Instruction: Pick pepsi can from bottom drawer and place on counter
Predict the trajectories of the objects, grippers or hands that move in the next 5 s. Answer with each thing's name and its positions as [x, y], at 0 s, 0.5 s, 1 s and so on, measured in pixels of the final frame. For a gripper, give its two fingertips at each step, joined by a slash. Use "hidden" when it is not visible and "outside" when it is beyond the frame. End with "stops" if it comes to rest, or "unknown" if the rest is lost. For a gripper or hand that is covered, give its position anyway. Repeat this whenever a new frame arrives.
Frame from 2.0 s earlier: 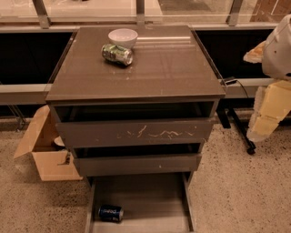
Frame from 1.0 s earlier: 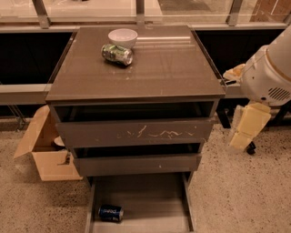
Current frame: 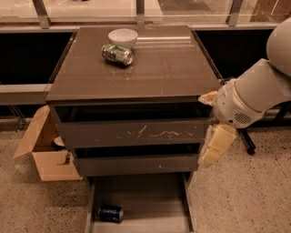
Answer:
robot gripper with yellow fingers: [199, 99]/[202, 165] [188, 106]/[192, 172] [172, 122]/[176, 185] [158, 136]/[163, 196] [151, 145]/[156, 201] [144, 153]/[150, 207] [136, 164]/[143, 217] [131, 170]/[135, 221] [128, 175]/[132, 224] [126, 180]/[128, 227] [121, 186]/[122, 231]

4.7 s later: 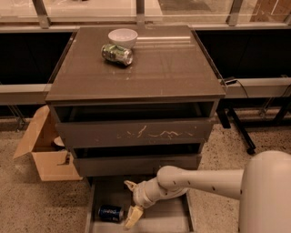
robot gripper with yellow fingers: [125, 182]/[126, 228] [119, 188]/[119, 231] [113, 195]/[114, 231] [114, 198]/[112, 231] [117, 198]/[114, 231] [120, 196]/[116, 231] [118, 194]/[115, 229] [114, 195]/[111, 229] [109, 200]/[108, 229] [107, 201]/[106, 225] [106, 202]/[105, 216]

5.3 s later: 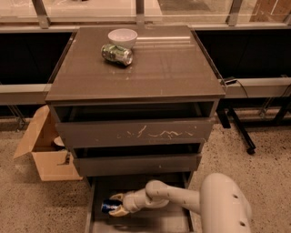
blue Pepsi can: [113, 207] [118, 206] [116, 207] [115, 209] [115, 213] [112, 212] [109, 207] [112, 192] [115, 176] [120, 162] [131, 143]
robot gripper with yellow fingers: [110, 198]/[110, 213] [116, 198]/[115, 213] [113, 198]/[114, 214] [110, 199]/[113, 217] [110, 203]/[115, 223] [105, 202]/[113, 222] [97, 197]/[108, 217] [101, 182]/[112, 202] [105, 166]/[115, 187] [110, 152]/[120, 173] [121, 132]/[130, 154]

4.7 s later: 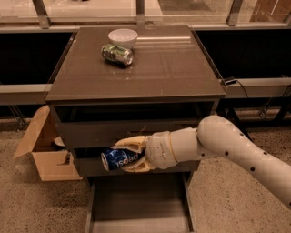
blue Pepsi can: [122, 157] [135, 136] [148, 114] [159, 93] [165, 70] [168, 53] [167, 53] [167, 58] [168, 64] [169, 65] [167, 68]
robot gripper with yellow fingers: [111, 147]/[122, 168] [125, 125]/[134, 147] [139, 102]/[146, 127] [151, 80]/[155, 106] [159, 57]/[161, 83] [164, 40]/[165, 64] [164, 40]/[163, 61] [164, 44]/[162, 64] [166, 50]/[164, 69] [167, 52]/[164, 70] [170, 50]/[167, 75]

